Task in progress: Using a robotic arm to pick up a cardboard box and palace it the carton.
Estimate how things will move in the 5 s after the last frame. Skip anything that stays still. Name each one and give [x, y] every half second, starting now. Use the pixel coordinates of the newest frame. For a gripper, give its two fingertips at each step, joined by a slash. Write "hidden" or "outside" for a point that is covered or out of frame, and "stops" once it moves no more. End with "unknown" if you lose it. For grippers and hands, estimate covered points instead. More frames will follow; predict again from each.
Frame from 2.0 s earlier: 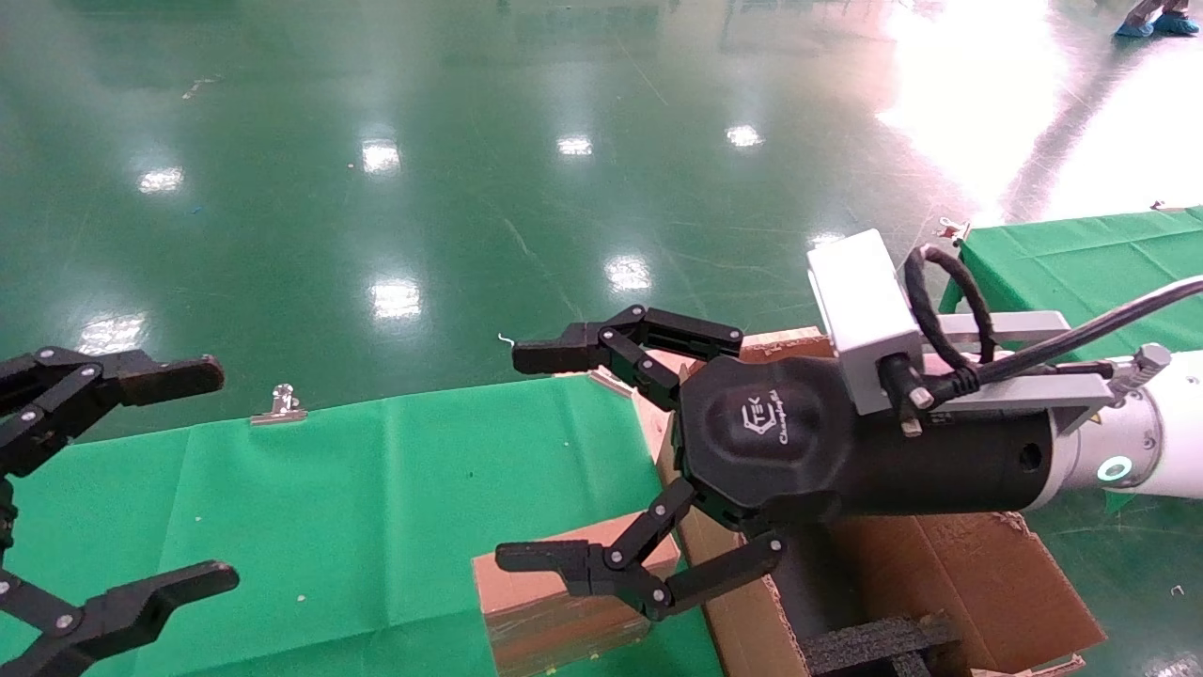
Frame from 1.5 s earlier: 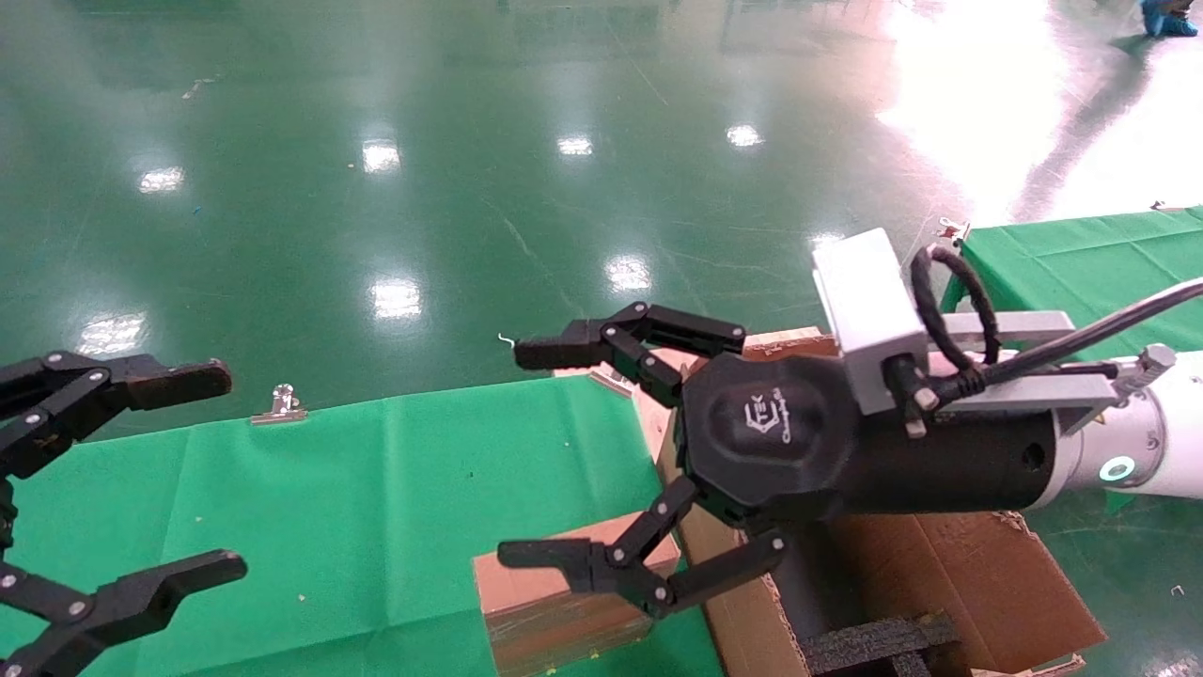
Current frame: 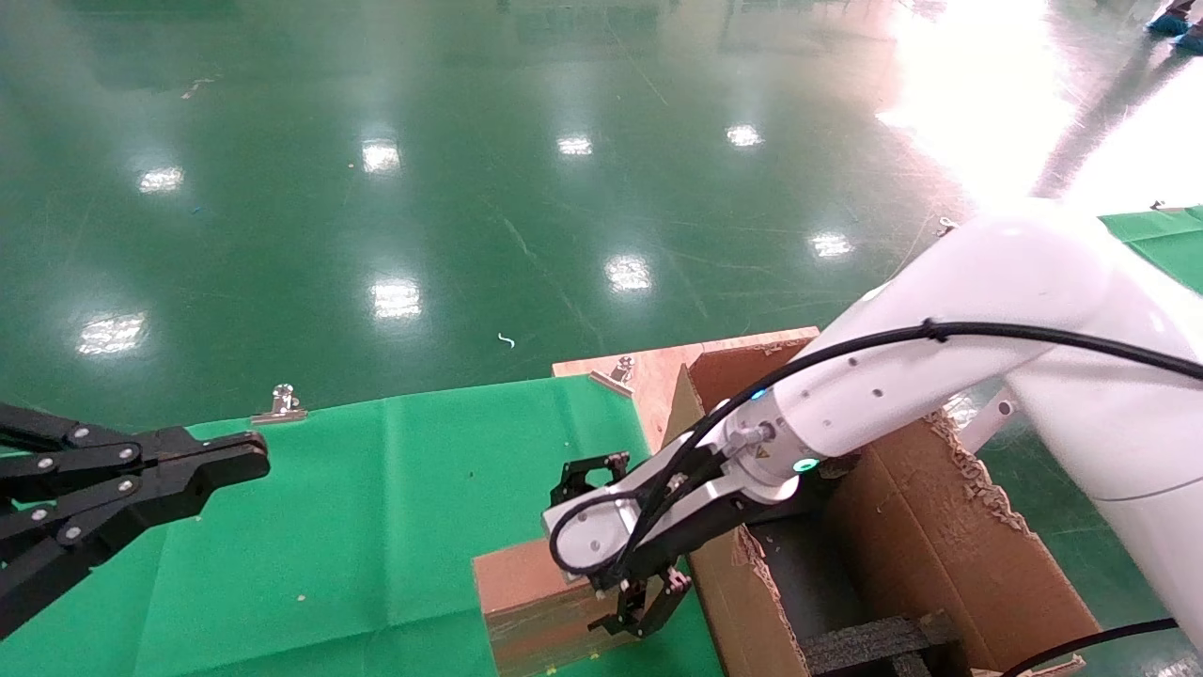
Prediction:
small brown cardboard box: [573, 594] [573, 594] [573, 597] [567, 596] [547, 479] [574, 361] [637, 323] [859, 337] [970, 425] [999, 455] [992, 455]
robot's left gripper: [119, 501]/[118, 489] [118, 506]/[117, 484] [112, 537]/[107, 459] [85, 588]/[79, 428] [66, 612]/[62, 417] stops
robot's right gripper: [595, 618]/[558, 531] [593, 618]/[555, 535] [586, 611]/[556, 545] [574, 597]/[558, 562] [556, 480]/[545, 452] [566, 315]/[555, 283] [672, 309]/[664, 278] [871, 334]/[869, 305] [973, 399]/[984, 377] [1010, 434]/[1027, 419] [1008, 433]/[1025, 418]

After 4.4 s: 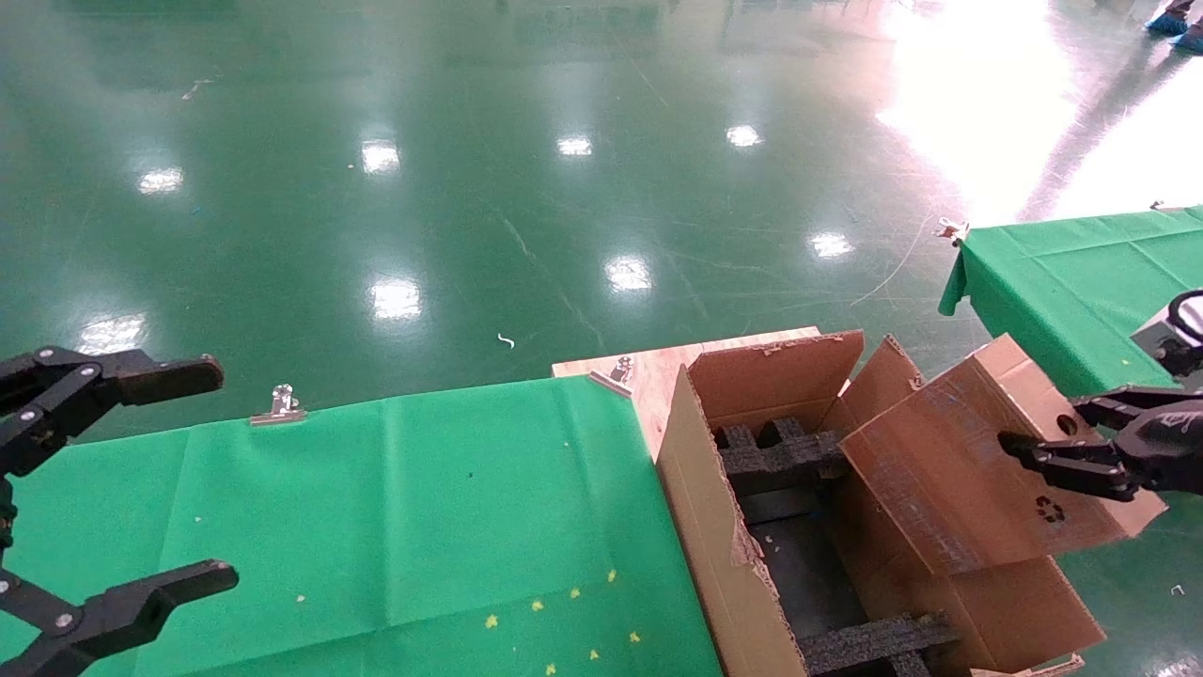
small brown cardboard box: [1000, 455] [994, 453] [985, 463] [967, 483] [949, 503] [943, 505] [949, 489] [930, 512] [925, 502] [915, 514] [905, 532]
robot's right gripper: [1007, 431]/[1024, 415] [1009, 433]/[1025, 418] [1000, 442]/[1017, 430] [991, 454]/[1010, 446] [948, 476]/[966, 468] [941, 461]/[957, 455] [945, 459]/[960, 453] [927, 474]/[942, 470] [926, 468]/[941, 464] [911, 486]/[925, 482] [894, 515]/[907, 510]

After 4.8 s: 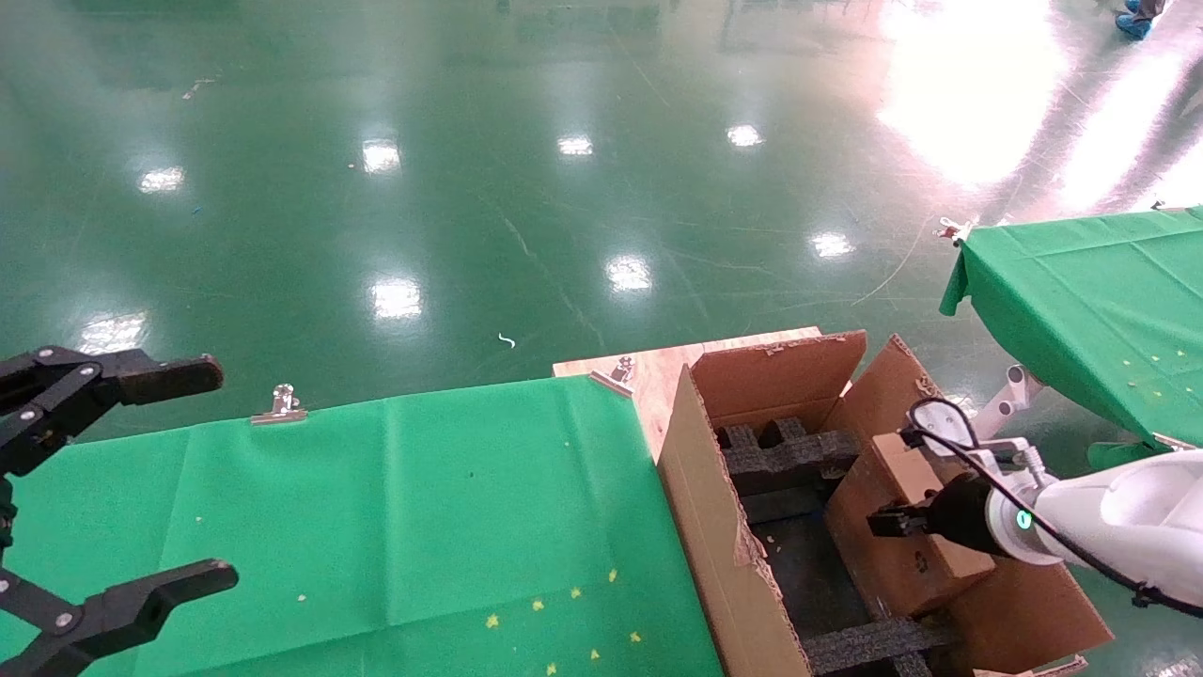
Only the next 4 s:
small brown cardboard box: [908, 527] [900, 540] [899, 540] [885, 542] [868, 549] stops
robot's right gripper: [899, 504]/[912, 499] [889, 526]/[901, 521] [886, 530]/[900, 524] [882, 523]/[911, 512] [857, 469]/[908, 451] [748, 335]/[807, 320] [692, 294]/[752, 286] [660, 334]/[716, 316] [597, 387]/[648, 351]

